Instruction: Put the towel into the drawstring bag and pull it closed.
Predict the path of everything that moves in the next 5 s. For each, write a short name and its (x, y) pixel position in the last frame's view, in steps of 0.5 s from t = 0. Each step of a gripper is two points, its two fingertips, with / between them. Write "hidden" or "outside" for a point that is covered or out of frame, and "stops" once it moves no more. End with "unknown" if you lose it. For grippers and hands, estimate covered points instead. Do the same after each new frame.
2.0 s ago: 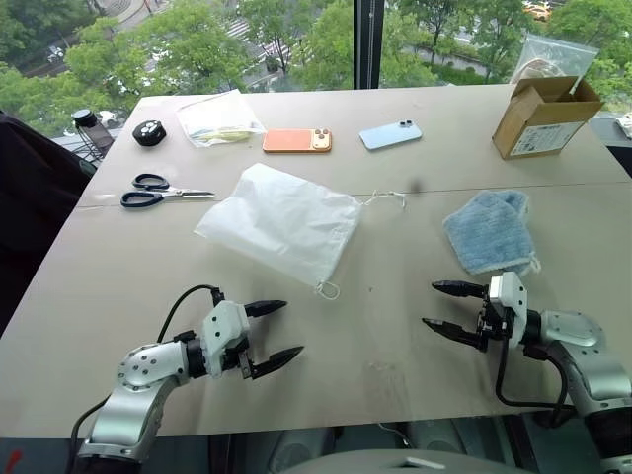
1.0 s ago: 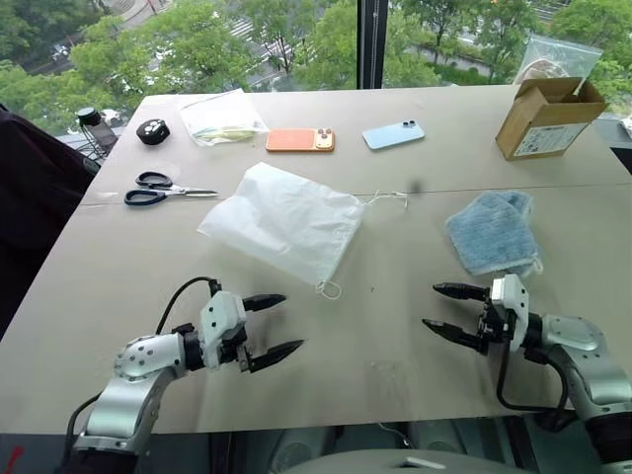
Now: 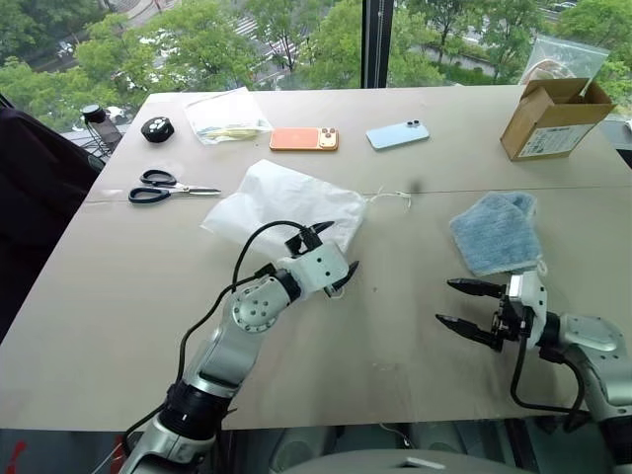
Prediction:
white drawstring bag: (289, 217) (281, 204) (253, 202) (252, 199) (250, 199) (247, 195) (239, 182) (280, 173) (290, 196) stops
left gripper: (334, 222)/(358, 261) (327, 244)/(337, 251) (304, 225)/(313, 229) (277, 213)/(306, 251) (264, 215)/(296, 246) (265, 218)/(283, 231) (259, 205)/(267, 210) (272, 191)/(278, 194) (288, 203)/(306, 222) (301, 219)/(314, 239) (298, 217)/(309, 237)

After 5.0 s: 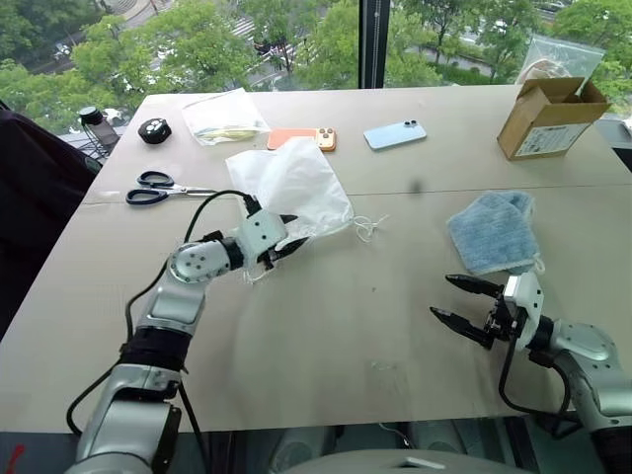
white drawstring bag: (288, 196) (288, 196) (286, 194) (283, 191) (280, 189) (281, 181) (285, 174) (284, 171) (291, 170) (300, 169) (321, 174)
blue towel: (494, 233) (494, 233) (493, 233) (491, 232) (490, 232) (490, 232) (490, 232) (489, 232) (473, 230) (417, 226) (369, 222)
left gripper: (298, 217)/(309, 237) (311, 223)/(316, 246) (308, 219)/(314, 238) (302, 213)/(306, 227) (295, 207)/(299, 217) (298, 195)/(299, 201) (299, 176)/(303, 180) (299, 169)/(303, 172) (309, 172)/(313, 176) (318, 172)/(322, 176) (333, 183)/(336, 188)
right gripper: (444, 276)/(430, 308) (445, 277)/(429, 308) (445, 278)/(429, 308) (445, 278)/(429, 309) (445, 278)/(429, 309) (455, 253)/(435, 280) (493, 199)/(465, 220) (512, 211)/(485, 226) (474, 224)/(469, 228) (422, 214)/(420, 217) (375, 211)/(373, 214)

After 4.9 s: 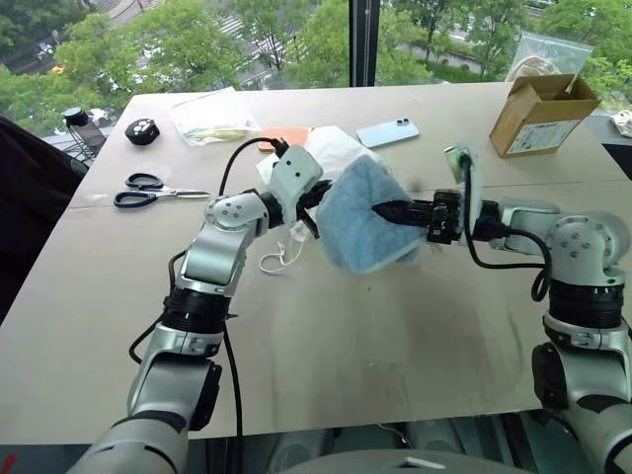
white drawstring bag: (320, 174) (326, 173) (331, 143) (317, 142) (303, 154) (289, 135) (341, 109) (336, 166) (328, 195) (331, 194) (349, 190)
blue towel: (368, 216) (373, 245) (375, 227) (368, 198) (358, 205) (352, 204) (370, 179) (361, 201) (352, 214) (350, 211) (356, 200)
left gripper: (330, 181)/(333, 185) (346, 194)/(350, 201) (357, 198)/(361, 206) (357, 199)/(361, 206) (354, 181)/(362, 188) (357, 181)/(365, 188) (364, 185)/(373, 193) (357, 182)/(367, 189) (353, 176)/(361, 181) (354, 180)/(363, 184) (365, 191)/(373, 197)
right gripper: (374, 205)/(372, 208) (379, 235)/(376, 238) (383, 213)/(380, 216) (375, 188)/(372, 192) (362, 201)/(359, 205) (356, 195)/(354, 199) (375, 181)/(372, 185) (370, 174)/(367, 179) (370, 202)/(367, 206) (359, 215)/(356, 218) (360, 193)/(357, 198)

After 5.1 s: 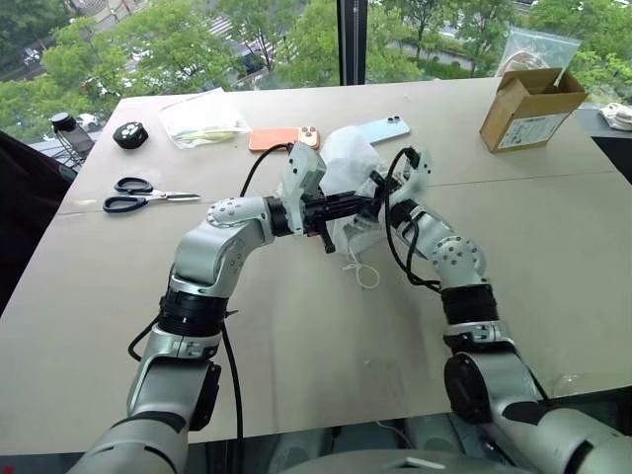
white drawstring bag: (354, 190) (369, 197) (397, 204) (400, 200) (397, 201) (398, 197) (392, 192) (389, 189) stops
blue towel: (357, 198) (374, 208) (391, 212) (391, 204) (386, 207) stops
left gripper: (367, 194)/(375, 199) (362, 184)/(370, 191) (367, 178)/(373, 186) (376, 154)/(383, 163) (376, 166)/(382, 175) (378, 168)/(384, 177) (377, 167)/(383, 176) (377, 167)/(383, 176) (379, 168)/(384, 177) stops
right gripper: (360, 188)/(357, 193) (370, 204)/(366, 210) (369, 224)/(365, 231) (338, 225)/(332, 232) (424, 244)/(418, 252) (385, 251)/(379, 259) (379, 240)/(373, 246) (386, 236)/(379, 241) (390, 236)/(379, 242) (398, 242)/(376, 254) (401, 250)/(382, 264)

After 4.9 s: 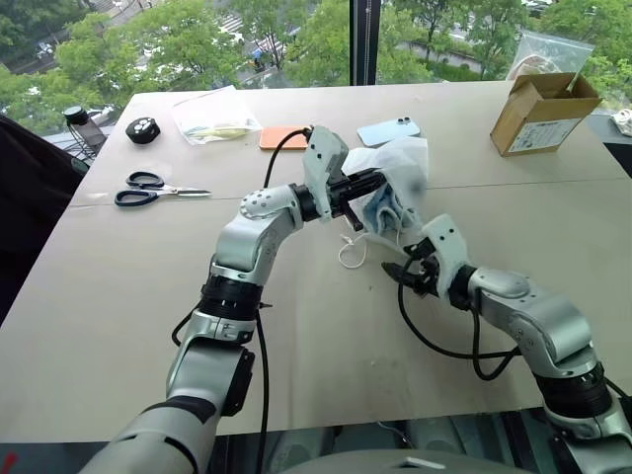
white drawstring bag: (386, 191) (386, 192) (386, 192) (385, 192) (383, 189) (375, 197) (377, 203) stops
blue towel: (386, 204) (385, 205) (385, 205) (385, 205) (383, 203) (372, 212) (375, 217) stops
left gripper: (381, 170)/(387, 179) (380, 173)/(386, 182) (380, 173)/(386, 182) (380, 173)/(386, 182) (379, 174)/(384, 183) (350, 176)/(362, 192) (347, 166)/(362, 184) (341, 178)/(354, 195) (334, 230)/(346, 247) (329, 252)/(338, 269) (333, 243)/(340, 259)
right gripper: (403, 248)/(381, 264) (392, 260)/(386, 264) (391, 258)/(385, 262) (391, 255)/(378, 264) (380, 227)/(374, 232) (394, 194)/(390, 196) stops

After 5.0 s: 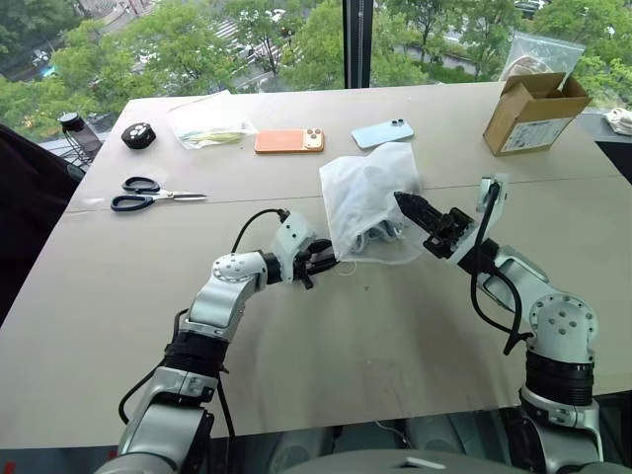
white drawstring bag: (373, 203) (371, 204) (373, 202) (374, 201) (374, 201) (374, 201) (374, 199) (372, 196) (371, 193) (360, 158) (370, 157)
blue towel: (376, 218) (370, 217) (368, 212) (369, 211) (369, 211) (369, 211) (369, 209) (369, 205) (369, 201) (359, 162) (369, 159)
left gripper: (333, 243)/(340, 259) (311, 232)/(316, 238) (255, 204)/(260, 206) (272, 197)/(279, 201) (303, 224)/(309, 229) (287, 202)/(303, 211) (281, 201)/(297, 208) (275, 201)/(286, 206) (269, 201)/(275, 204) (189, 156)/(194, 159) (158, 155)/(164, 156)
right gripper: (397, 192)/(393, 194) (398, 192)/(395, 194) (409, 184)/(405, 186) (416, 178)/(412, 179) (417, 177)/(413, 179) (416, 177)/(412, 179) (418, 176)/(415, 178) (423, 176)/(419, 178) (428, 175)/(424, 177) (504, 138)/(498, 141) (562, 156)/(557, 159)

